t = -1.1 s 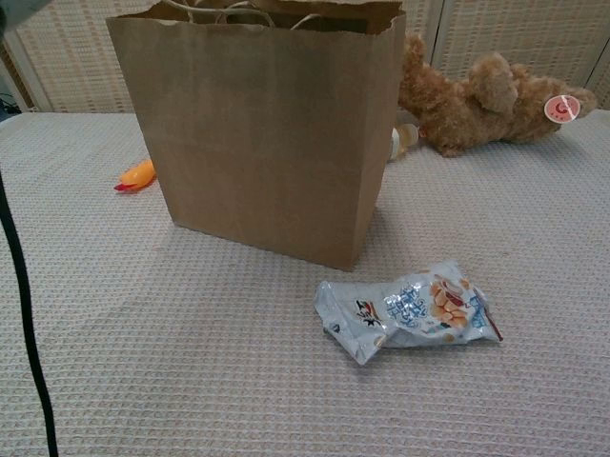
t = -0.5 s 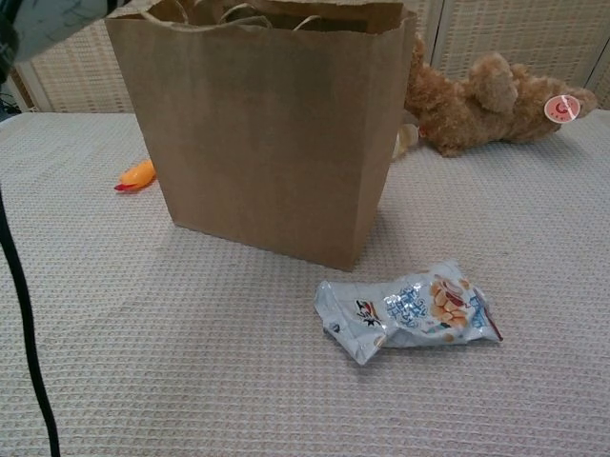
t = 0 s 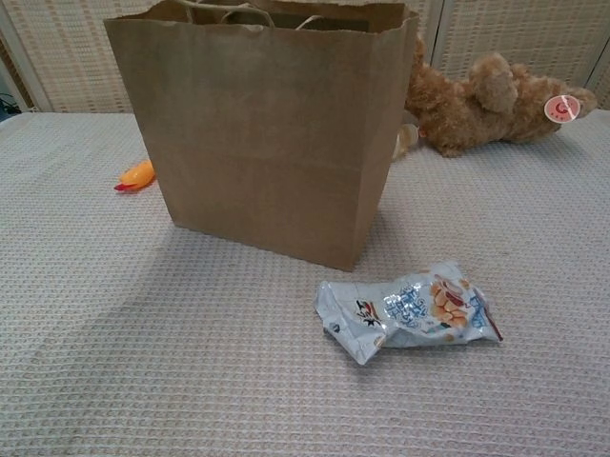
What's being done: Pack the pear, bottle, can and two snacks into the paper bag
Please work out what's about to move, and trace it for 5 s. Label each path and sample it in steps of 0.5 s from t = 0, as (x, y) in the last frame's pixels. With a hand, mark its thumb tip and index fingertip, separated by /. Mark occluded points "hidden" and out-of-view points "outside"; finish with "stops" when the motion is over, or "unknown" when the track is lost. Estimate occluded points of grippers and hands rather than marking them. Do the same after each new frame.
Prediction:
white and blue snack packet: (407, 310) (407, 310) (407, 310) (407, 310) (407, 310) (407, 310) (414, 313) (442, 307) (438, 176) (450, 0) hidden
right robot hand: outside outside outside outside (608, 297)/(503, 189) (490, 345)/(392, 242) (448, 356)/(374, 278) (440, 309)/(412, 283) (429, 230)/(404, 202) outside outside

